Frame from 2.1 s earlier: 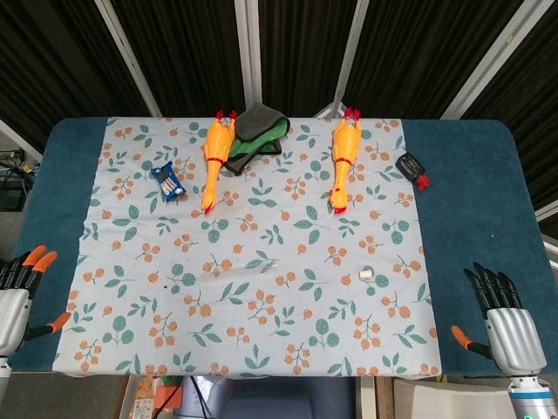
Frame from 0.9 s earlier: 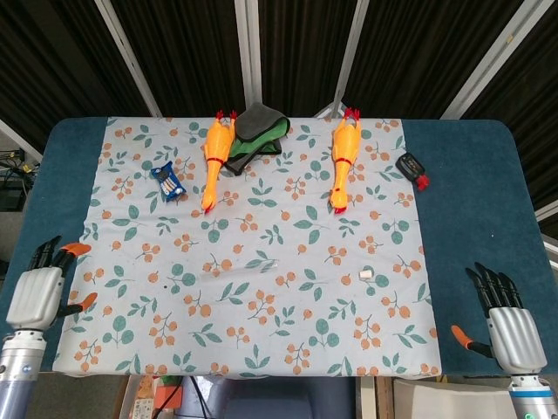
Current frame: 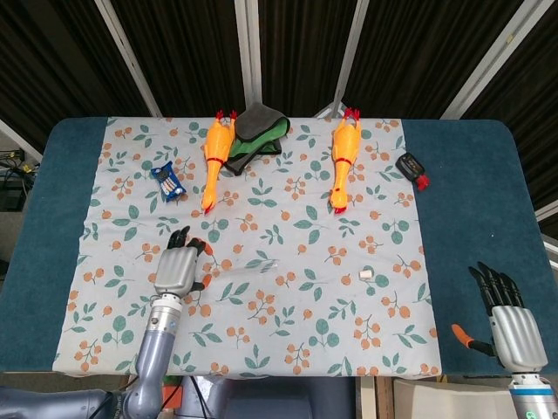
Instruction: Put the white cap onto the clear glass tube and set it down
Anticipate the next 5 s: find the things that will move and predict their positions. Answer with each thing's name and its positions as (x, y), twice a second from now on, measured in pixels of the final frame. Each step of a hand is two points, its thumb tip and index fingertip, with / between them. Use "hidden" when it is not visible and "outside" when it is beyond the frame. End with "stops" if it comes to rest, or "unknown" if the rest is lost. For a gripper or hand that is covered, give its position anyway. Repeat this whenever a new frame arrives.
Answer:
clear glass tube: (239, 271) (239, 271) (239, 271) (239, 270) (237, 266) (228, 249) (209, 234) (197, 226) (200, 228) (200, 225) (198, 223)
left robot hand: (210, 276)/(211, 253) (226, 277)/(227, 259) (232, 277)/(233, 264) (231, 275)/(232, 265) (228, 269)/(230, 261) (220, 255)/(222, 244) (198, 241)/(200, 230) (185, 233)/(186, 221) (188, 233)/(190, 223) (189, 230)/(191, 220) (188, 228)/(191, 217)
right robot hand: (453, 326)/(470, 267) (454, 324)/(471, 266) (454, 324)/(472, 265) (454, 324)/(472, 265) (454, 324)/(472, 265) (452, 324)/(470, 265) (432, 320)/(442, 265) (392, 302)/(390, 262) (380, 292)/(374, 263) (370, 285)/(366, 264) (367, 281)/(365, 266)

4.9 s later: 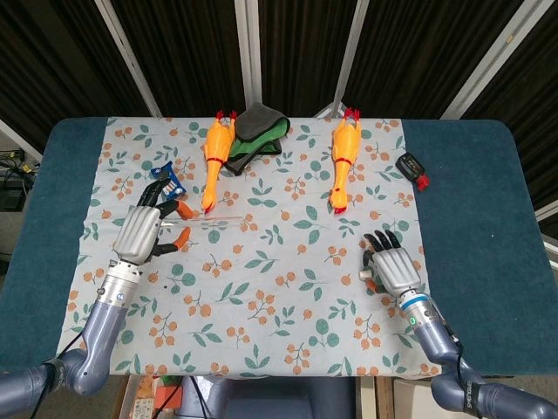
clear glass tube: (198, 223) (198, 223) (200, 223) (200, 223) (217, 226) (240, 222) (253, 219) (265, 217) (272, 217) stops
small white cap: (365, 274) (365, 274) (366, 273) (364, 272) (371, 247) (378, 216) (360, 204) (331, 205) (321, 203) stops
left robot hand: (188, 228)/(191, 217) (187, 228)/(190, 217) (189, 229)/(191, 218) (189, 229)/(191, 219) (207, 231)/(209, 221) (231, 228)/(232, 217) (245, 226)/(246, 216) (258, 224)/(258, 214) (263, 224)/(263, 215) stops
right robot hand: (367, 281)/(365, 265) (368, 280)/(366, 267) (369, 278)/(368, 268) (367, 278)/(366, 267) (373, 253)/(374, 242) (380, 221)/(381, 210) (364, 209)/(363, 198) (336, 210)/(332, 197) (327, 209)/(321, 195) stops

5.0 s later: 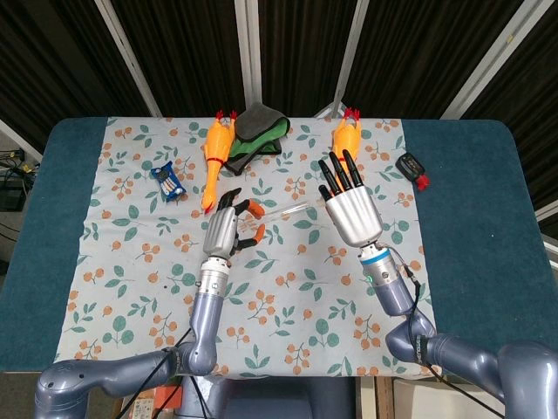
clear glass tube: (270, 216) (274, 217) (276, 218) (279, 220) (281, 221) (280, 221) (273, 225) (251, 244) (242, 256) (238, 260) (238, 260)
small white cap: (323, 203) (320, 204) (318, 207) (318, 208) (318, 208) (317, 210) (312, 215) (290, 237) (281, 252) (276, 257) (276, 257)
left robot hand: (263, 224)/(262, 215) (265, 226)/(264, 216) (266, 227)/(266, 217) (271, 228)/(271, 218) (276, 229)/(275, 219) (276, 228)/(276, 219) (266, 233)/(266, 223) (243, 250)/(244, 239) (235, 261)/(238, 251) (224, 265)/(225, 227) (176, 273)/(172, 224)
right robot hand: (329, 209)/(323, 195) (325, 211)/(319, 197) (324, 213)/(317, 199) (323, 213)/(317, 199) (323, 213)/(317, 199) (327, 215)/(308, 179) (340, 216)/(322, 176) (350, 214)/(337, 171) (350, 215)/(337, 171) (356, 222)/(344, 177) (400, 267)/(404, 212)

